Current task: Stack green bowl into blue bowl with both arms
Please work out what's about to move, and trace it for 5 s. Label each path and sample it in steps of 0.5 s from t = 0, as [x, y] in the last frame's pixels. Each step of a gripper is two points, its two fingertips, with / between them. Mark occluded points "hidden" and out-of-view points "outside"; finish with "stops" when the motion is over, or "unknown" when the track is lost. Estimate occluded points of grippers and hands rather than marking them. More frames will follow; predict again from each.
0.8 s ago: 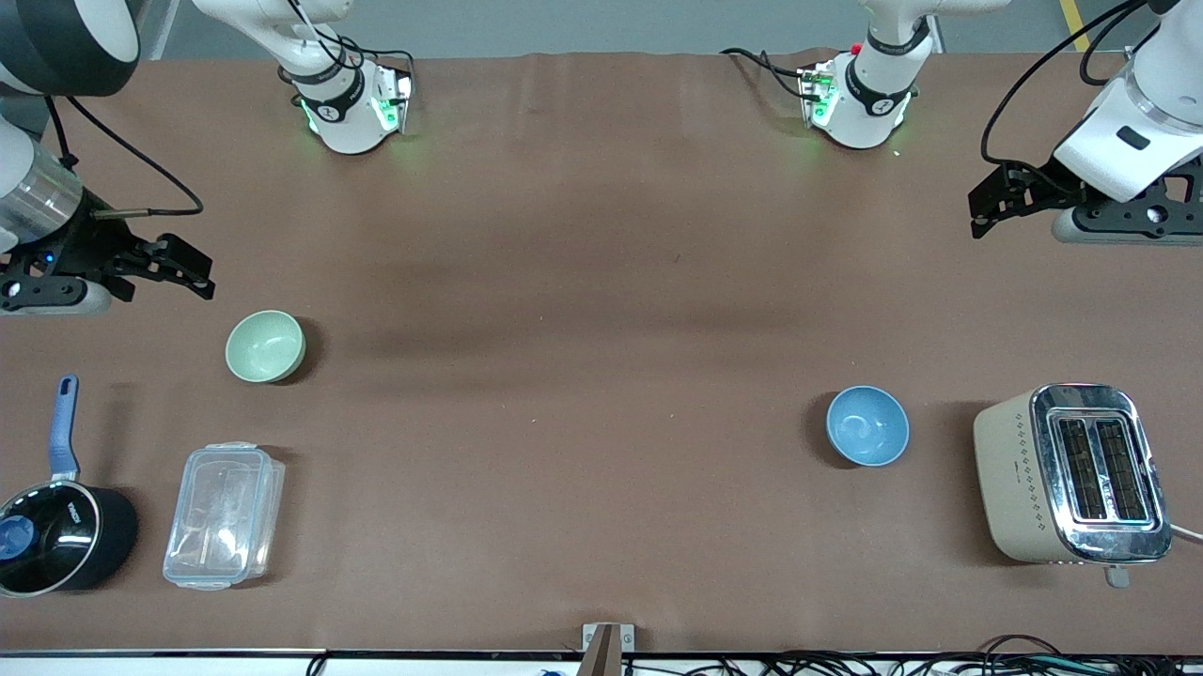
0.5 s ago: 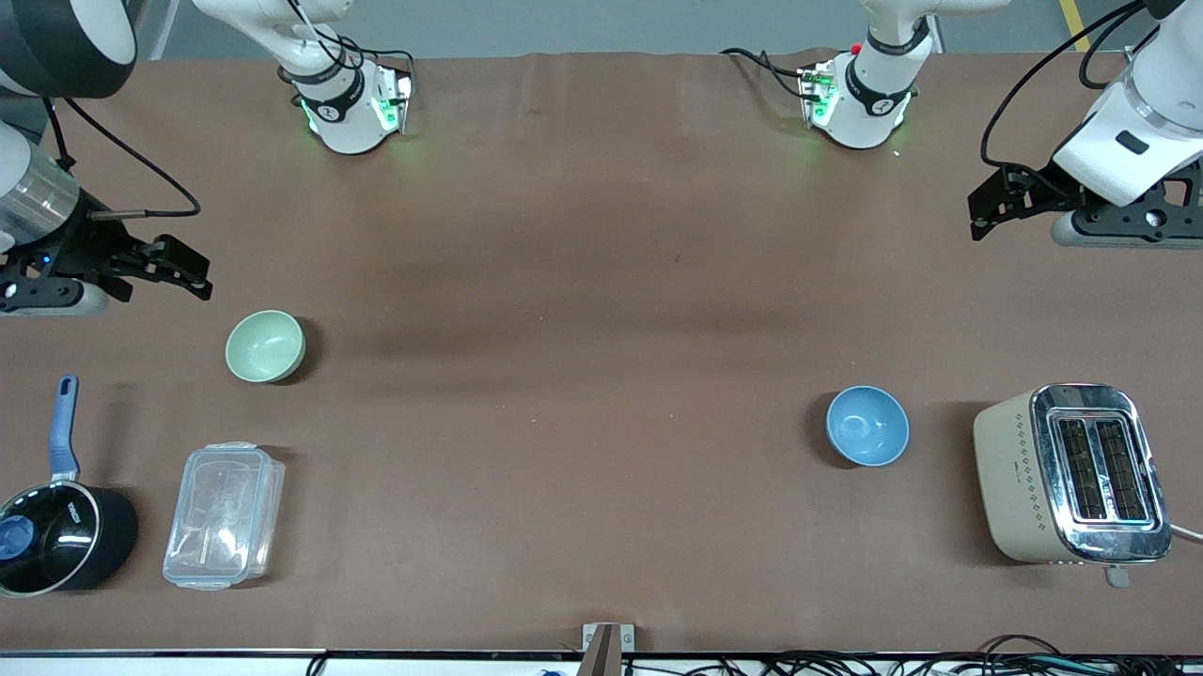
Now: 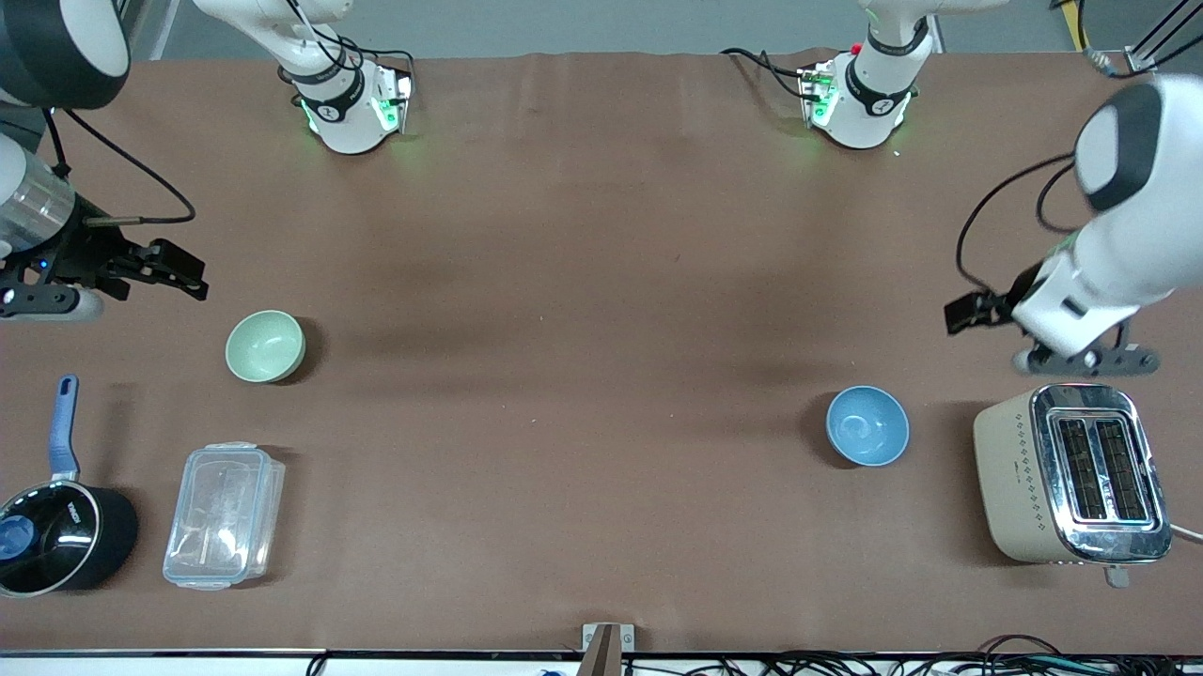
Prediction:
green bowl: [265, 347] [265, 347] [265, 347] [265, 347] [266, 347] [282, 348] [329, 338] [390, 336] [483, 340] [554, 334] [564, 340]
blue bowl: [867, 426] [866, 426] [863, 425] [848, 424] [713, 381] [602, 340] [591, 343] stops
robot's left gripper: [951, 327]/[1020, 328] [911, 402]/[966, 400] [888, 424]/[916, 423] [880, 425]/[883, 425] [748, 378]/[750, 378] [628, 332]/[630, 331] [604, 344]/[618, 341] [686, 411]/[738, 397] [856, 419]/[921, 409] [929, 340]/[1006, 340] [969, 261]/[1048, 263]
robot's right gripper: [131, 295]/[202, 294] [114, 311]/[173, 318] [145, 323]/[192, 331] [212, 352]/[246, 358] [236, 340]/[263, 343] [250, 342]/[253, 342] [281, 323]/[283, 323] [362, 323]/[364, 324] [469, 323]/[471, 324] [527, 313]/[529, 314] [533, 320]/[534, 321]

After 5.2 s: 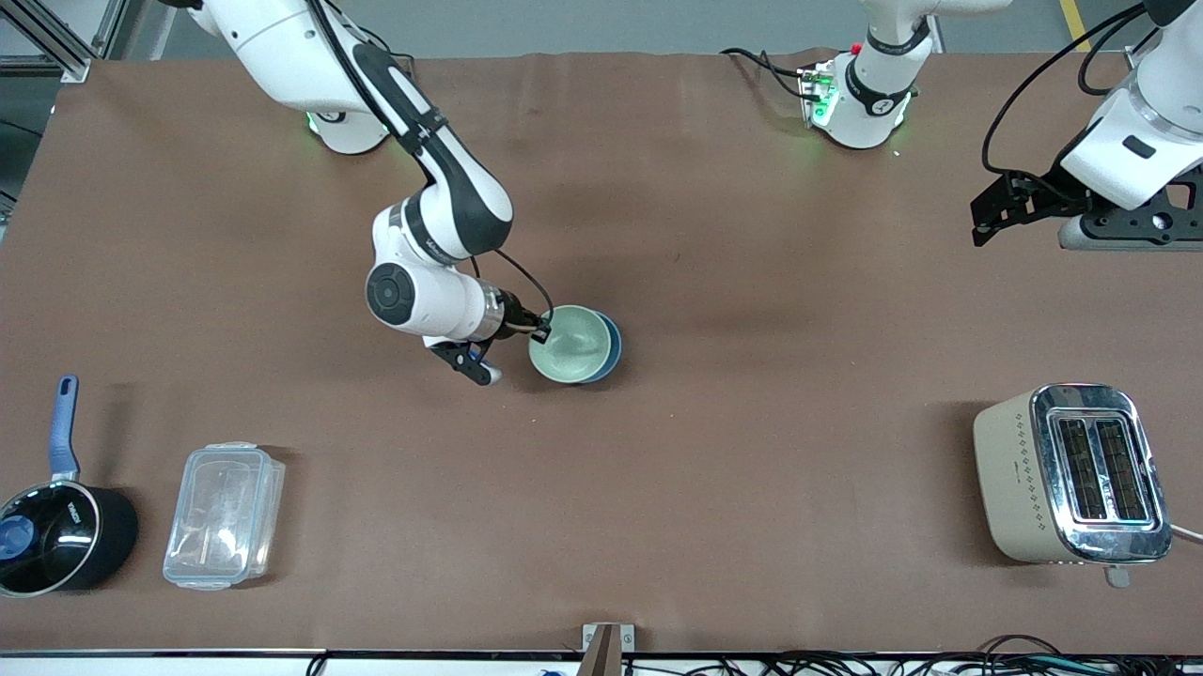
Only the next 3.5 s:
robot's right gripper: [542, 323]/[545, 324] [551, 319]/[558, 324] [514, 311]/[550, 333] [287, 356]/[334, 376] [104, 336]/[172, 348] [66, 311]/[131, 317] [130, 283]/[198, 286] [86, 279]/[164, 283]

